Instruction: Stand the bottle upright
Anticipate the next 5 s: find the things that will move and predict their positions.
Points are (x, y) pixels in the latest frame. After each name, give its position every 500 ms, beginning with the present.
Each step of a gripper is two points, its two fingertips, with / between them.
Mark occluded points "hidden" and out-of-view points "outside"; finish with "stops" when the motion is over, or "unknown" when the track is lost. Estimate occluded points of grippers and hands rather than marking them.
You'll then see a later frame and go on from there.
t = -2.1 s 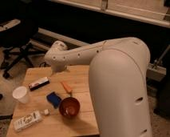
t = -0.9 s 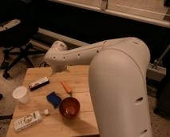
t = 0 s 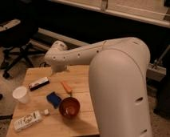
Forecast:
robot's right gripper: (51, 75)/(68, 70) (50, 75)/(67, 69) (44, 82)/(58, 70) (44, 92)/(49, 77) (48, 94)/(46, 79) (47, 97)/(43, 81) (45, 104)/(41, 88) (43, 110)/(37, 94) (41, 116)/(34, 100) (45, 119)/(38, 103) (45, 120)/(38, 104)

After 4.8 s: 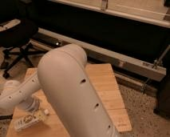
clear plastic bottle with white label: (30, 120) (30, 120) (30, 120) (30, 120) (30, 120) (30, 120) (30, 120) (32, 116) (34, 113) (37, 110) (39, 108)
robot's right gripper: (45, 119)/(39, 103) (46, 121)/(39, 105) (49, 120)/(43, 105) (49, 121)/(44, 106) (49, 119)/(46, 108) (49, 117)/(46, 110) (49, 116)/(47, 110) (49, 111)/(47, 104) (52, 106)/(49, 100) (53, 103)/(50, 97) (54, 102)/(52, 95)

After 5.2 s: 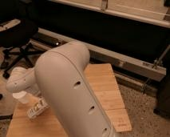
clear plastic bottle with white label: (40, 107) (41, 106) (43, 105) (44, 103) hidden hidden hidden hidden hidden hidden hidden
robot's right gripper: (55, 100)/(53, 94) (57, 98)/(55, 92) (59, 95)/(56, 89) (60, 93)/(57, 87) (58, 92)/(56, 86) (56, 92)/(53, 86) (54, 93)/(51, 86) (52, 92)/(49, 86) (51, 92)/(48, 86) (50, 90)/(48, 87) (50, 90)/(48, 87)

